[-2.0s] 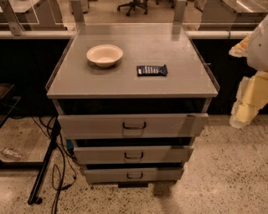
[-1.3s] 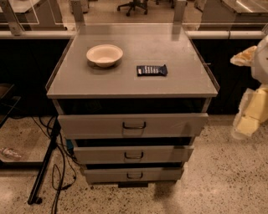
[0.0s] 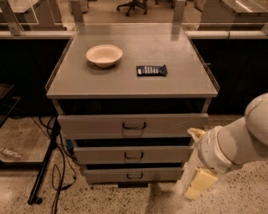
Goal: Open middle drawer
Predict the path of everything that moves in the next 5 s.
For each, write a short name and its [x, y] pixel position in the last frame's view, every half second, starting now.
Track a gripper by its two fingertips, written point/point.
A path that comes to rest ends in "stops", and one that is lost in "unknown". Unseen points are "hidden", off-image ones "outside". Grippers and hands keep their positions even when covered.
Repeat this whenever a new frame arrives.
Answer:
robot gripper: [188, 131]/[187, 198] [190, 131]/[187, 198] [185, 133]/[181, 199] [177, 137]/[172, 200] [175, 140]/[170, 197] [180, 139]/[175, 190] [180, 140]/[176, 189] [173, 143]/[168, 189] [165, 146]/[159, 189] [160, 145]/[152, 186] [158, 139]/[150, 176]

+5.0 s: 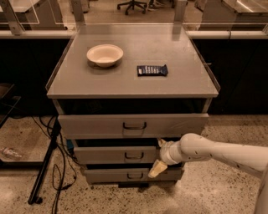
grey drawer with black handle: [134, 154] [134, 154] [134, 154] [134, 155] [134, 157] [134, 159] stops
robot gripper: [158, 139]/[150, 176] [161, 138]/[151, 171] [164, 138]/[152, 170] [161, 140]/[152, 162] [156, 147]/[152, 160] [156, 153]/[154, 162] [157, 154]/[155, 162] [159, 152]/[155, 163] [160, 150]/[155, 163] [161, 148]/[155, 164] [162, 146]/[155, 166]

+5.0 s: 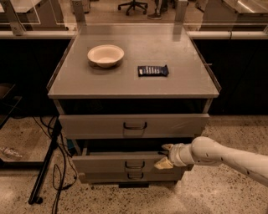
grey drawer with black handle: [134, 159] [134, 159] [134, 161] [134, 162] [134, 163] [134, 164] [134, 163] [134, 163] [134, 163] [135, 166] [134, 170]
robot gripper: [162, 146]/[155, 166] [160, 153]/[157, 163] [159, 158]/[157, 167] [159, 160]/[157, 169] [160, 162]/[157, 170] [160, 161]/[157, 171] [162, 158]/[157, 170] [164, 154]/[156, 175] [162, 158]/[157, 170] [163, 166]/[161, 176] [163, 175]/[162, 183]

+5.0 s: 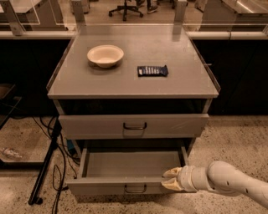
robot gripper: [163, 175]/[162, 183] [164, 177]/[162, 185] [164, 178]/[162, 186] [164, 176]/[162, 185] [165, 174]/[162, 186] [164, 179]/[162, 185] [164, 184]/[164, 188] [170, 194]/[169, 198] outside outside outside

